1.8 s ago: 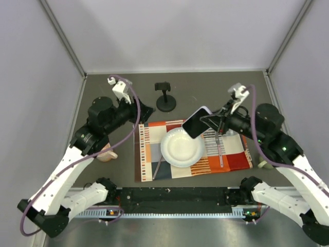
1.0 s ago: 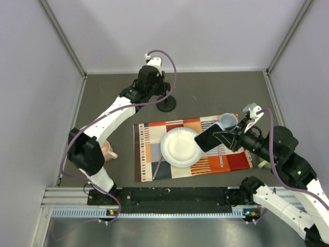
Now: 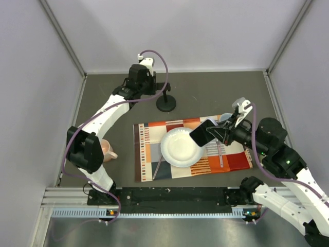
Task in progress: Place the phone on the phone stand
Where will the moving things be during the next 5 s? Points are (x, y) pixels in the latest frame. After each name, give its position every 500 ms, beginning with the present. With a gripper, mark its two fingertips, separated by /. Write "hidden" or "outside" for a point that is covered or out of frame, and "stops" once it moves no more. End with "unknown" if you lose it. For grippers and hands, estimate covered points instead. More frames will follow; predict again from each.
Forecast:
black-screened smartphone: (204, 132) (202, 132) (202, 132) (200, 130) (195, 129) (181, 105) (170, 94) (163, 92) (161, 91) (159, 90) (162, 92)
black phone stand: (165, 97) (165, 97) (165, 97) (165, 97) (165, 98) (166, 100) (170, 104) (171, 104) (169, 103) (167, 102) (170, 102)
robot's left gripper: (152, 87)/(156, 87) (154, 87)/(157, 88) (155, 87)/(158, 88) (154, 87)/(158, 88) (155, 87)/(155, 87) (154, 87)/(154, 87) (161, 92)/(161, 92) (162, 89)/(162, 89) (162, 89)/(162, 89) (160, 86)/(160, 86) (162, 86)/(162, 86)
robot's right gripper: (207, 126)/(208, 126) (206, 126)/(206, 125) (205, 126)/(206, 125) (203, 124)/(204, 124) (199, 124)/(200, 123) (182, 100)/(182, 99) (171, 92)/(171, 91) (164, 90)/(164, 89) (161, 87)/(161, 86) (160, 85)/(160, 85) (164, 87)/(164, 86)

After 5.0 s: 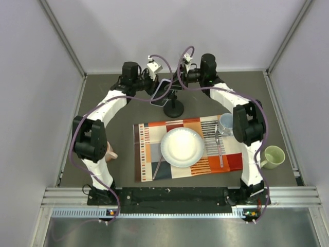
black-screened smartphone: (162, 93) (167, 93) (169, 93) (164, 94) (161, 97) (166, 89) (170, 84) (173, 83) stops
black phone stand: (170, 102) (171, 101) (175, 98) (168, 101) (164, 105) (169, 99) (173, 95) (176, 93) stops
robot's left gripper: (162, 86)/(162, 86) (160, 86)/(160, 86) (159, 86)/(159, 86) (153, 89)/(153, 89) (150, 93)/(150, 93) (140, 88)/(148, 89) (131, 85)/(145, 86) (144, 91)/(155, 91) (146, 91)/(157, 91) (144, 94)/(155, 94) (145, 107)/(155, 107)
robot's right gripper: (164, 87)/(164, 86) (167, 86)/(167, 86) (170, 85)/(171, 85) (165, 86)/(166, 86) (162, 89)/(163, 89) (164, 84)/(165, 84) (172, 77)/(172, 77) (176, 76)/(177, 76) (176, 77)/(180, 77) (178, 84)/(185, 84) (180, 84)/(185, 84)

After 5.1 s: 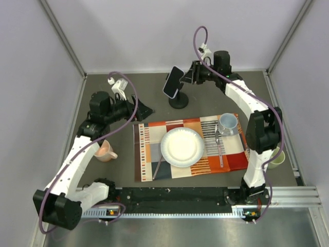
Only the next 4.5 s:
black-screened smartphone: (174, 82) (174, 82) (172, 83) (168, 88) (168, 89) (168, 90) (167, 89) (160, 86) (149, 81) (143, 78)
black phone stand: (177, 93) (177, 93) (175, 93) (170, 95) (168, 97) (167, 98) (166, 98) (160, 95) (149, 90) (144, 87)
robot's left gripper: (144, 110)/(154, 110) (144, 112)/(154, 114) (144, 113)/(154, 116) (154, 89)/(162, 92) (159, 74)/(165, 77) (164, 77)/(166, 78) (164, 78)/(164, 79) (154, 75)/(154, 76) (138, 69)/(138, 69) (132, 66)/(137, 67)
robot's right gripper: (180, 80)/(184, 79) (180, 77)/(182, 77) (177, 77)/(177, 77) (171, 81)/(171, 81) (172, 82)/(172, 82) (172, 82)/(172, 82) (172, 84)/(174, 81) (183, 81)/(194, 79) (185, 97)/(196, 94) (184, 105)/(195, 100)

